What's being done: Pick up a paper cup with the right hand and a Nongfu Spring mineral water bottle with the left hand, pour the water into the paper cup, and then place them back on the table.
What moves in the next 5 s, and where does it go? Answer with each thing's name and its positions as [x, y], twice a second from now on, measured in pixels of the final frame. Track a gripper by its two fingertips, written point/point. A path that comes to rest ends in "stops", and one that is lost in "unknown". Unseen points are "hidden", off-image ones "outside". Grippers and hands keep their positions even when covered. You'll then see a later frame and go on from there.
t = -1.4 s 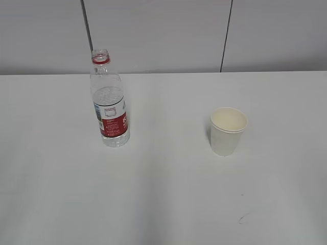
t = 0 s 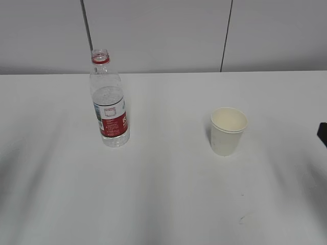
robot's right gripper: [325, 128]/outside [258, 143]/[284, 133] [250, 173]/[274, 166] [249, 167]/[273, 160] [237, 144]/[261, 136] [234, 145]/[252, 138] [233, 141]/[257, 133] [226, 145]/[249, 137] [213, 137]/[234, 129] [211, 135]/[229, 128] [211, 135]/[228, 128]

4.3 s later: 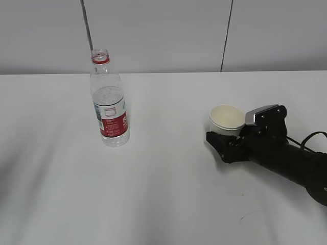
white paper cup: [226, 129] [226, 129] [226, 129] [227, 128] [228, 127] [229, 127] [229, 127] [218, 134] [201, 138] [183, 142] [169, 144]
robot's left gripper: outside outside outside/[14, 106] [39, 107]/[64, 117] [86, 118]/[108, 128] [101, 100]/[122, 108] [111, 98]/[128, 104] [113, 99]/[126, 104] [113, 97]/[126, 103] [113, 96]/[126, 104] [109, 84]/[121, 96]
robot's right gripper: [210, 136]/[230, 127] [211, 135]/[228, 128] [211, 135]/[228, 128] [211, 135]/[228, 128] [214, 133]/[232, 126] [214, 132]/[232, 126] [214, 132]/[232, 126] [204, 141]/[220, 132] [189, 149]/[201, 136] [180, 147]/[189, 135] [157, 155]/[165, 140]

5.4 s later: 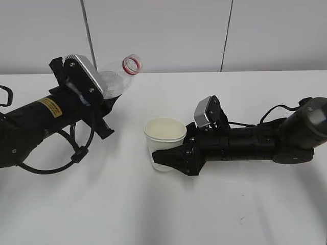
clear water bottle with red label: [101, 91] [97, 91] [99, 88] [99, 86] [98, 84] [97, 82] [96, 81] stops
white paper cup: [165, 144] [163, 136] [150, 135] stops
robot's left gripper: [107, 78]/[117, 92] [105, 77]/[113, 92] [104, 74]/[111, 90] [104, 70]/[110, 86] [104, 69]/[109, 85] [101, 66]/[106, 82] [101, 66]/[105, 82] [100, 66]/[103, 82] stops
robot's right gripper: [155, 155]/[163, 140] [154, 147]/[161, 133] [140, 146]/[148, 132] [140, 148]/[148, 133] [140, 147]/[148, 132] [141, 148]/[150, 134] stops

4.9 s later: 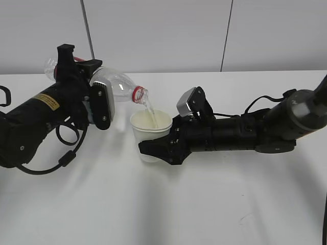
clear water bottle with red label: [94, 81] [94, 80] [93, 79] [92, 79] [91, 78] [90, 78] [88, 77] [87, 76] [84, 74] [82, 72] [83, 77]
white paper cup: [151, 135] [151, 135] [151, 135] [152, 135] [152, 135] [152, 134] [153, 132] [154, 126] [159, 116] [170, 105] [184, 95]
robot's left gripper: [100, 65]/[102, 81] [99, 65]/[101, 81] [98, 64]/[101, 80] [98, 64]/[100, 79] [98, 63]/[100, 79] [95, 62]/[98, 78] [91, 62]/[96, 78] [89, 63]/[97, 79] [83, 68]/[98, 78] [83, 72]/[98, 75] [83, 72]/[98, 74]
robot's right gripper: [142, 146]/[151, 132] [142, 146]/[151, 132] [142, 146]/[151, 132] [142, 146]/[151, 132] [142, 145]/[151, 132] [142, 144]/[152, 131] [143, 141]/[153, 128] [144, 137]/[154, 123] [147, 123]/[160, 112] [155, 113]/[169, 104] [175, 99]/[193, 94]

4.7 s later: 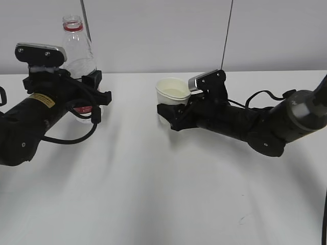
clear water bottle with red label: [82, 72] [84, 80] [84, 83] [83, 83] [84, 83] [84, 83] [85, 83] [85, 83] [87, 82] [90, 82] [91, 84]
white paper cup: [173, 101] [191, 92] [202, 95] [205, 100] stops
robot's left gripper: [83, 72]/[98, 74] [83, 75]/[99, 77] [85, 82]/[100, 84] [85, 81]/[100, 84] [85, 81]/[101, 84] [87, 81]/[102, 84] [87, 81]/[102, 84] [87, 81]/[102, 84] [91, 84]/[105, 87] [91, 79]/[105, 81] [91, 84]/[106, 85]
robot's right gripper: [161, 107]/[176, 100] [181, 96]/[199, 92] [190, 97]/[209, 94] [192, 105]/[210, 102] [192, 105]/[210, 102] [190, 104]/[212, 101] [190, 105]/[212, 102] [198, 112]/[219, 109] [211, 115]/[235, 111] [216, 115]/[240, 111] [217, 115]/[241, 111]

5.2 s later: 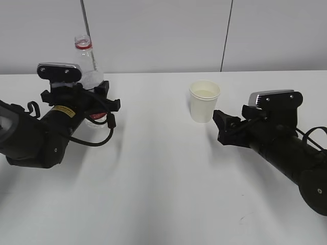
robot's left gripper: [91, 83]/[106, 85] [86, 84]/[108, 87] [78, 90]/[102, 93] [58, 100]/[84, 104] [49, 130]/[76, 135] outside/[26, 185] outside outside outside outside outside
robot's right gripper: [217, 115]/[241, 111] [218, 116]/[243, 112] [228, 131]/[253, 127] [234, 121]/[260, 117] [245, 134]/[272, 129] [268, 164]/[300, 161] [303, 181]/outside [302, 182]/outside outside outside outside

